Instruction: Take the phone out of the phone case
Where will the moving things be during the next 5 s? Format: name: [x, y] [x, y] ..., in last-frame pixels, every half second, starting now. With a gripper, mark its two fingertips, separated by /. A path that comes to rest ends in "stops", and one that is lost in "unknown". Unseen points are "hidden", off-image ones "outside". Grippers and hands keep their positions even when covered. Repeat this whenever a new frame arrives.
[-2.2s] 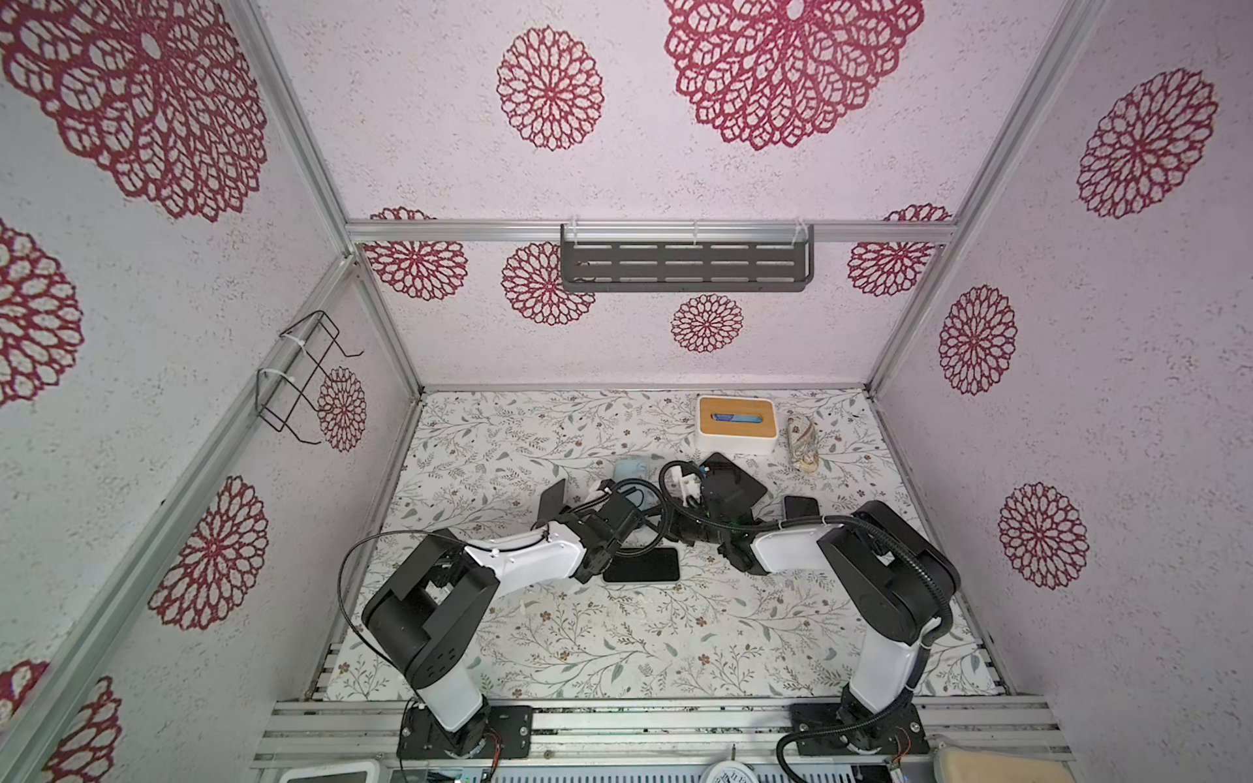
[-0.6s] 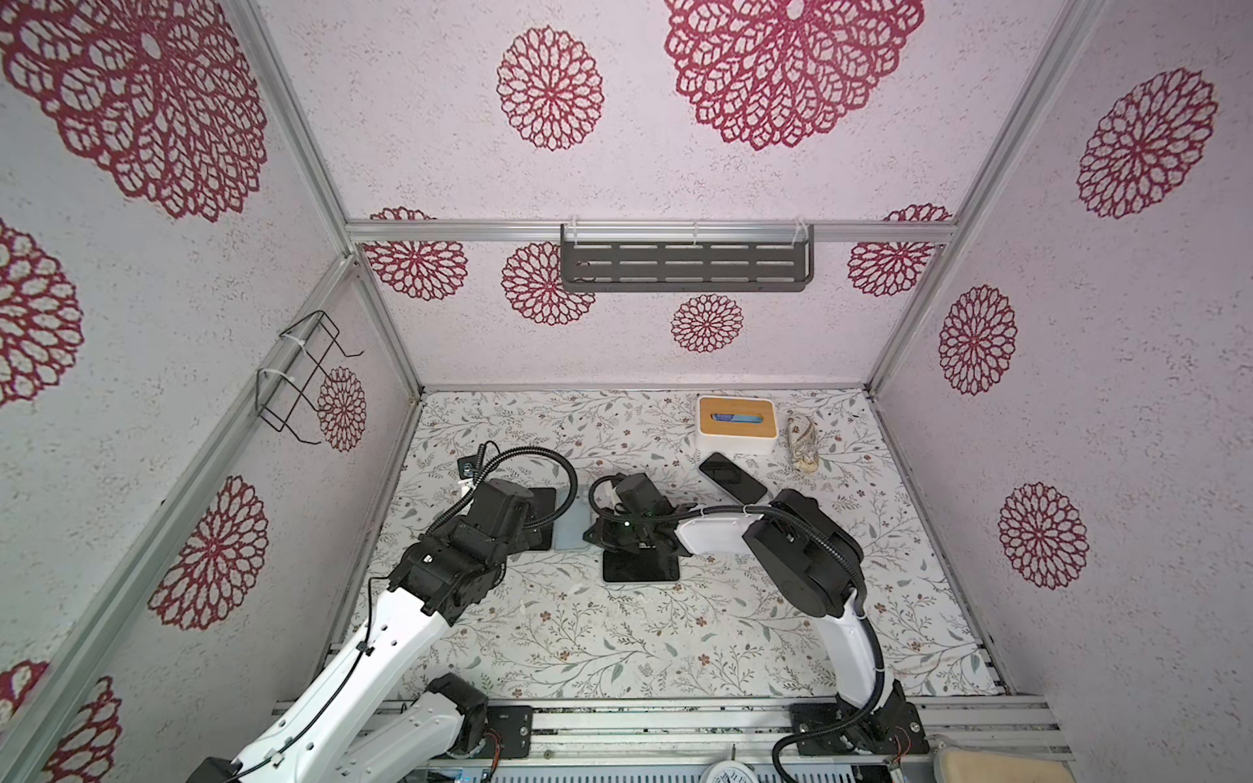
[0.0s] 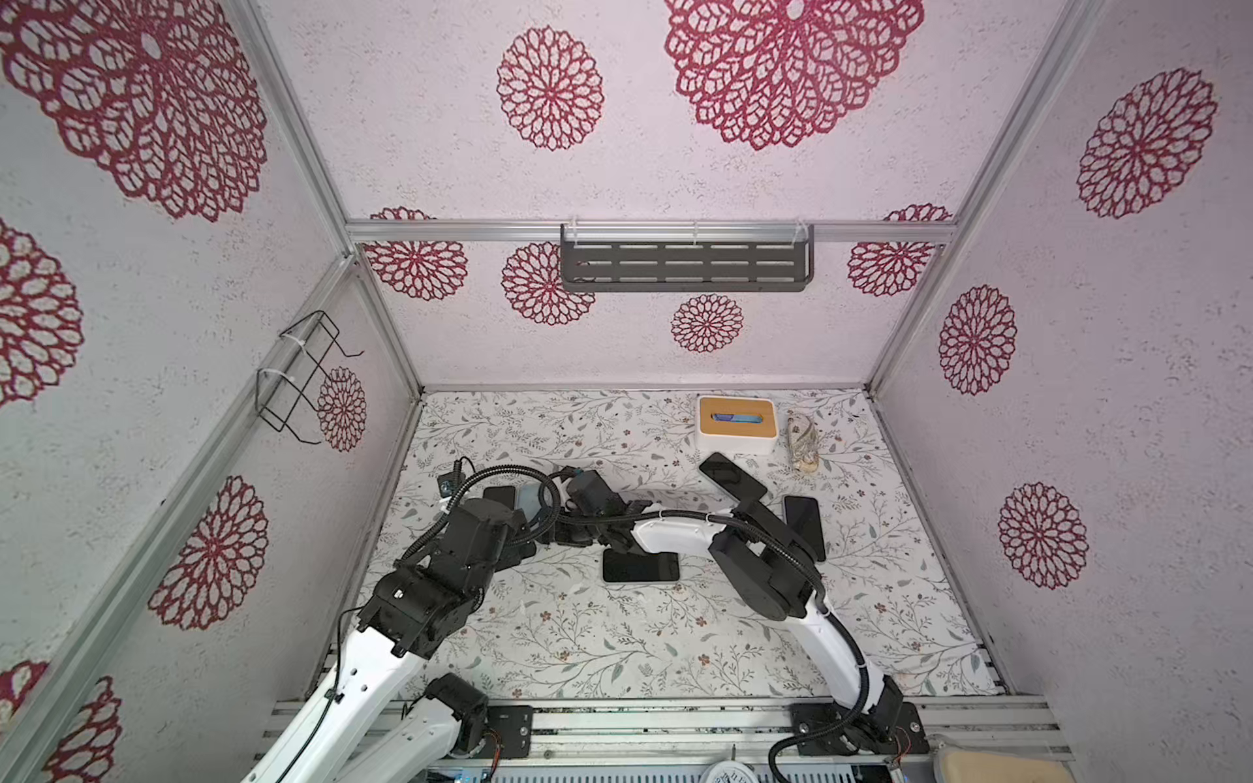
robot's left gripper: [465, 537]/[521, 519] [486, 531]/[539, 513] [546, 530]/[594, 521] [553, 528]/[599, 520] [548, 538]/[594, 529] [557, 567]/[599, 550] [588, 595]/[623, 560] [612, 603]/[636, 556] [614, 603]/[631, 555] [614, 589]/[628, 544] [614, 586]/[629, 545]
robot's right gripper: [526, 527]/[550, 531] [595, 527]/[633, 514] [661, 585]/[699, 560] [665, 607]/[702, 577] [660, 598]/[694, 565] [653, 595]/[680, 554] [666, 592]/[695, 551] [673, 582]/[708, 543] [680, 599]/[712, 558] [678, 608]/[710, 567] [673, 609]/[704, 569]

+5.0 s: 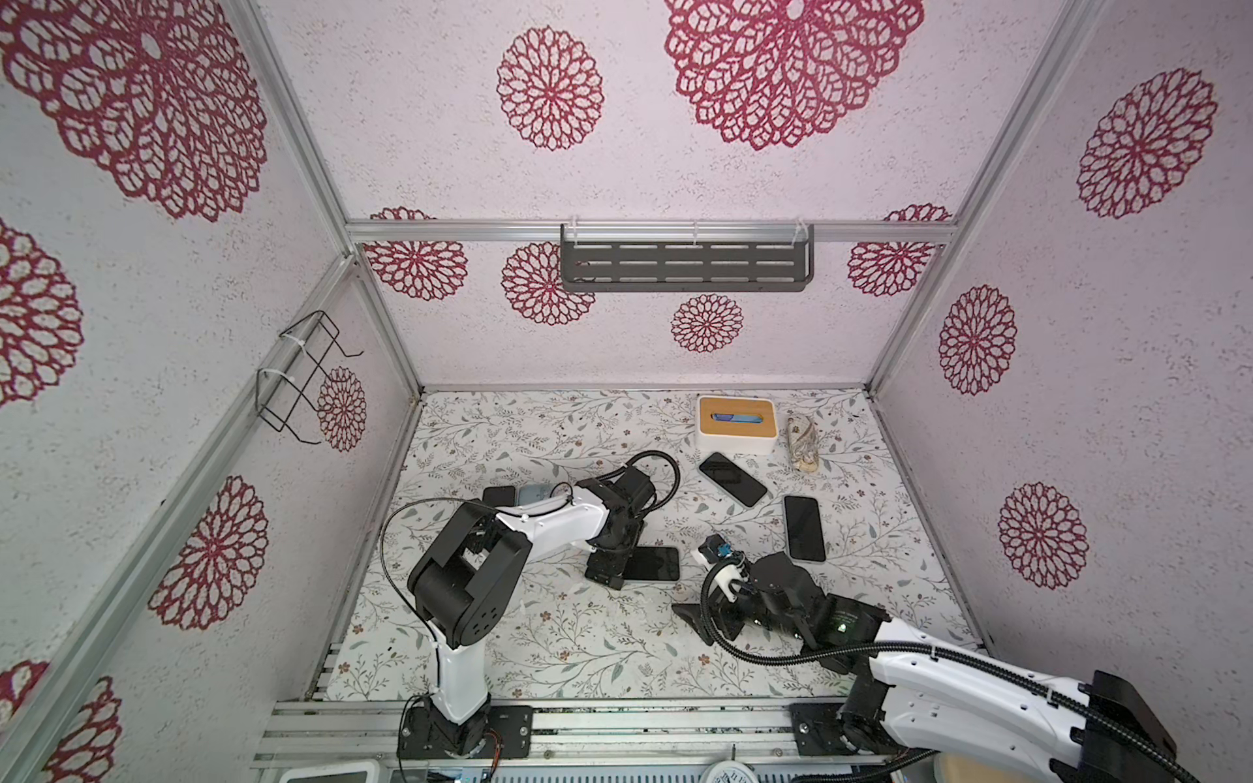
robot's right gripper: [673, 609]/[704, 569] [677, 588]/[711, 561] [679, 583]/[711, 565] [679, 583]/[710, 565] [684, 584]/[714, 568] [677, 577]/[704, 571] [678, 574]/[704, 567] [680, 578]/[705, 568] [680, 580]/[706, 571] [678, 579]/[703, 579] [671, 571]/[694, 575]

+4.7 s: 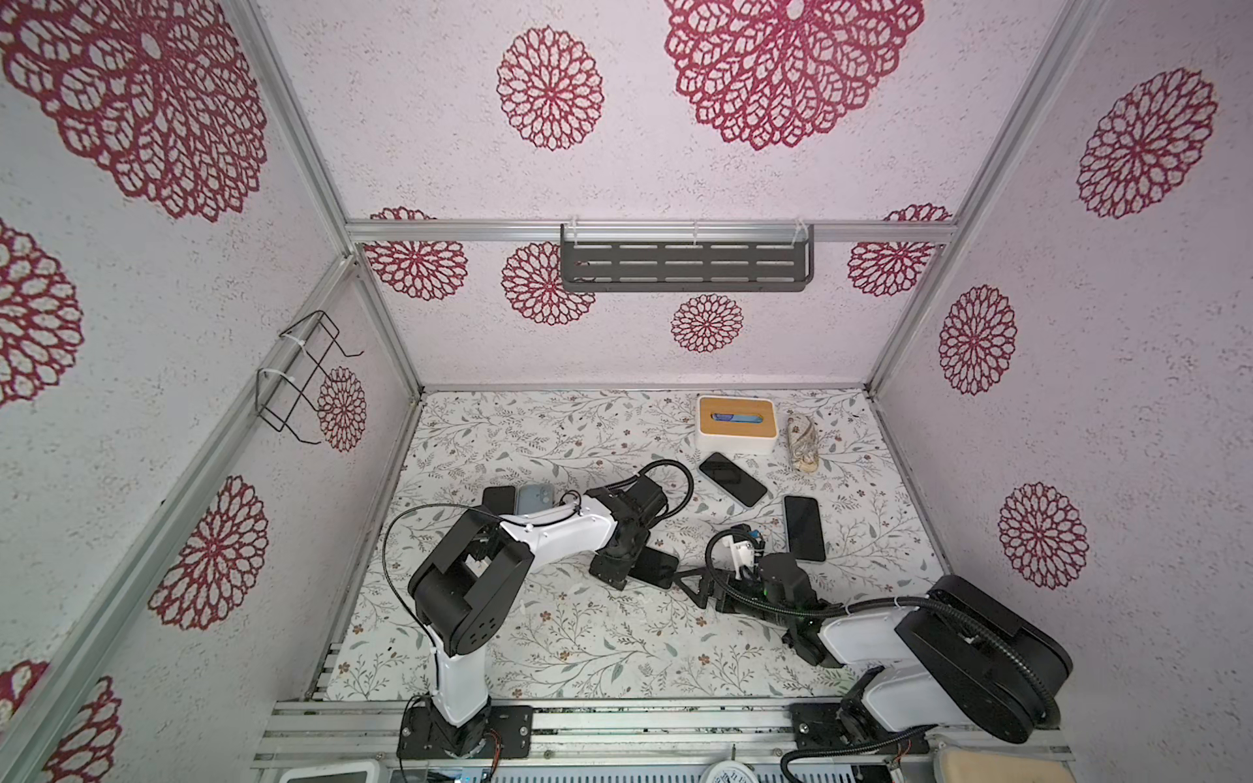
black phone in pale case: [642, 564] [642, 564] [642, 565] [642, 566] [644, 566] [645, 566] [652, 558] [668, 538] [684, 519] [683, 502] [680, 495]
robot's left gripper: [616, 582]/[633, 550] [619, 577]/[642, 535] [617, 583]/[639, 543] [620, 581]/[636, 548] [620, 581]/[637, 547] [621, 580]/[639, 545] [626, 573]/[646, 538] [627, 553]/[654, 513] [618, 528]/[645, 501] [660, 514]/[673, 501] [663, 498]/[670, 489]
robot's right gripper: [675, 577]/[699, 581] [672, 569]/[694, 571] [674, 573]/[697, 570] [676, 572]/[699, 568] [675, 573]/[699, 573] [669, 571]/[690, 576] [667, 567]/[674, 569] [679, 551]/[682, 552] [708, 533]/[711, 533] [709, 510]/[710, 510] [709, 511]/[710, 511]

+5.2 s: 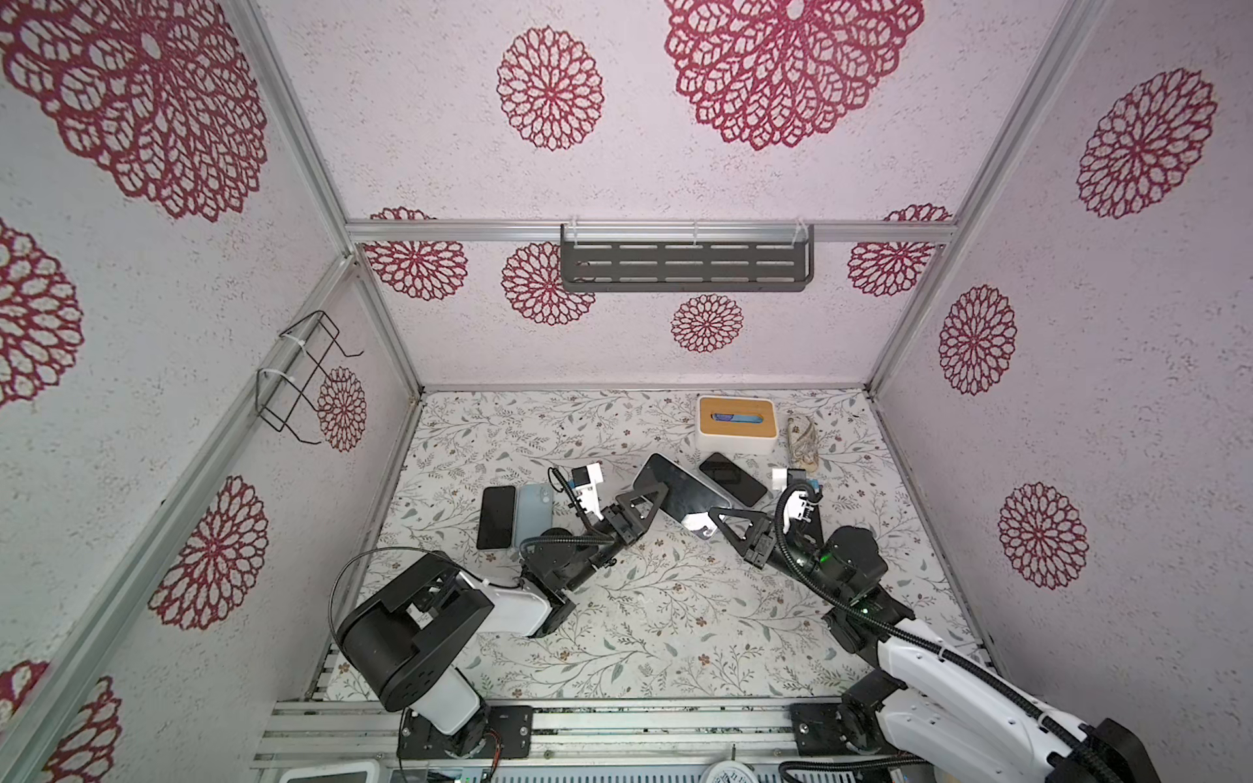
black phone in pale case: [679, 495] [679, 495] [681, 493] [678, 475] [666, 468] [654, 472] [656, 476] [654, 477] [654, 479] [667, 481] [675, 487]
robot's left gripper: [660, 495]/[665, 488] [662, 494]/[664, 491] [662, 488]/[662, 487] [657, 475]/[658, 475] [647, 468]/[650, 469] [638, 476]/[641, 476] [637, 481]/[640, 481] [637, 484]/[639, 484] [636, 484]/[638, 484] [646, 482]/[648, 481] [654, 485]/[656, 483]
robot's right gripper: [710, 511]/[712, 510] [711, 512]/[712, 512] [711, 513]/[713, 511] [716, 538]/[714, 525] [721, 545]/[714, 524] [709, 537]/[702, 518] [700, 528]/[695, 514] [695, 520]/[693, 514] [695, 519]/[694, 516] [700, 533]/[700, 528] [694, 543]/[697, 532]

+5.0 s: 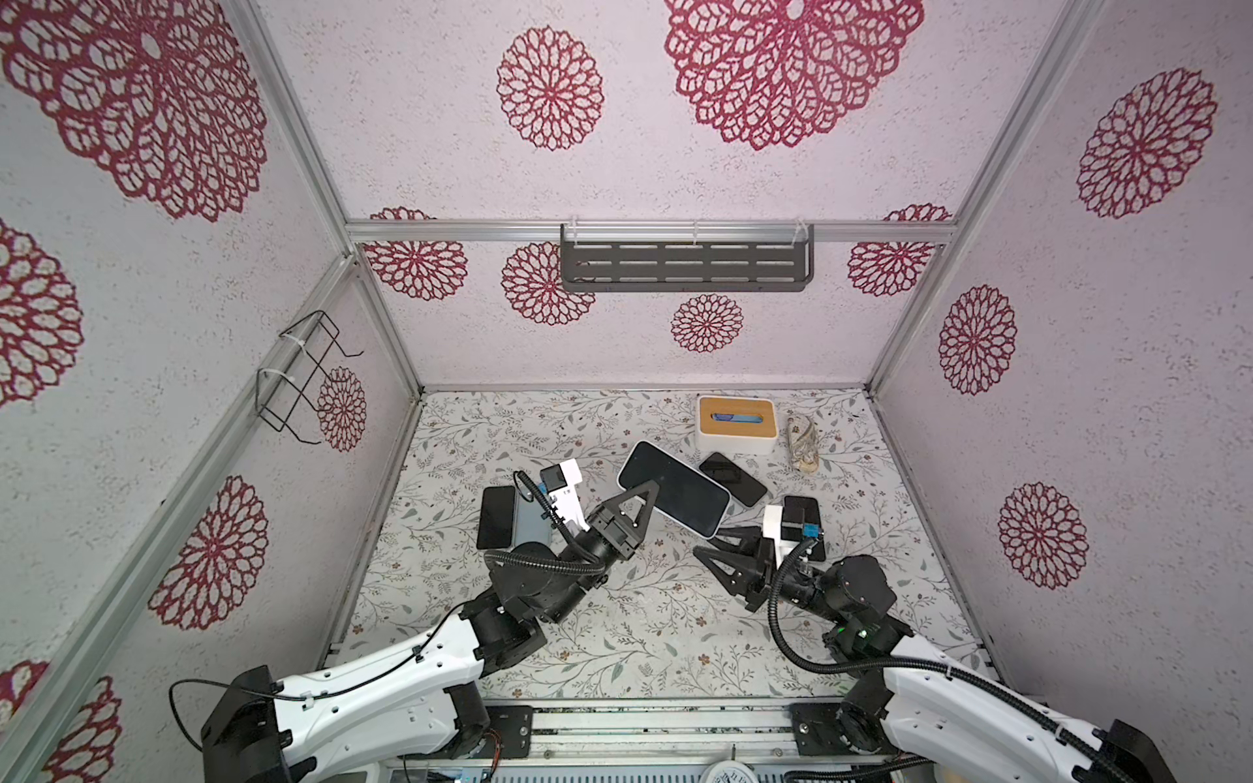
robot's left gripper: [654, 485]/[656, 484] [660, 489]/[662, 488] [659, 490]/[661, 489] [659, 491]/[661, 490] [659, 491]/[660, 490] [660, 491]/[661, 490] [660, 491]/[662, 490] [659, 489]/[661, 488] [660, 491]/[662, 490] [667, 489]/[668, 487] [679, 482]/[680, 480]
robot's right gripper: [694, 549]/[699, 532] [704, 567]/[710, 528] [713, 542]/[716, 517] [711, 540]/[711, 520] [712, 544]/[711, 518] [709, 543]/[708, 521] [708, 542]/[707, 524] [706, 540]/[705, 534] [706, 540]/[706, 534] [708, 539]/[710, 531] [716, 535]/[718, 529]

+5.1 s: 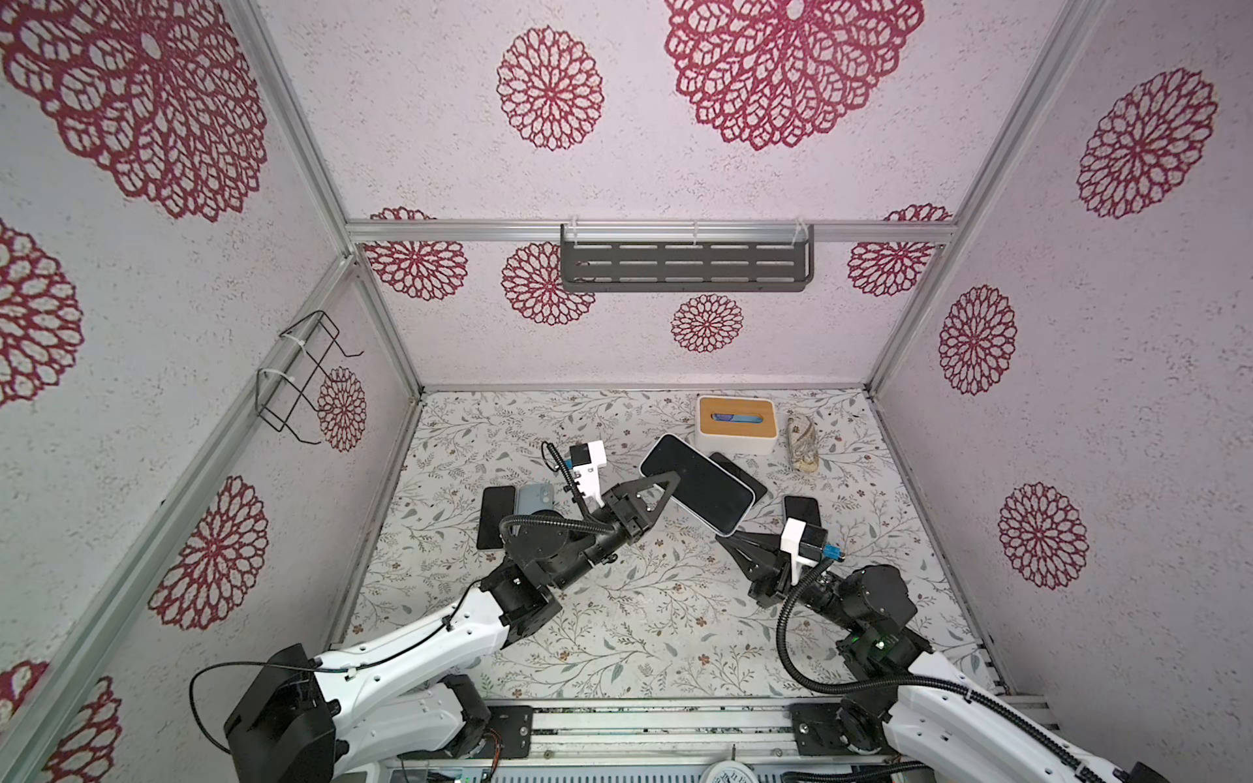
black phone in pale case: [697, 484] [673, 512] [648, 540] [653, 544] [658, 547] [662, 550] [662, 550] [663, 548] [663, 545] [662, 541] [664, 534]
robot's left gripper: [678, 481]/[680, 479] [653, 470]/[657, 471] [646, 521]/[649, 526] [654, 524]/[656, 530] [659, 530]/[661, 535] [659, 534]/[660, 539] [658, 532]/[659, 538] [658, 532]/[660, 538] [659, 529]/[661, 535] [659, 528]/[660, 534] [661, 519]/[663, 525]
robot's right gripper: [717, 534]/[719, 529] [723, 560]/[737, 535] [689, 585]/[696, 558] [671, 602]/[674, 576] [668, 592]/[671, 567] [669, 601]/[671, 571] [671, 609]/[671, 576] [671, 600]/[671, 576] [673, 590]/[674, 568] [671, 585]/[672, 566] [671, 572]/[673, 555]

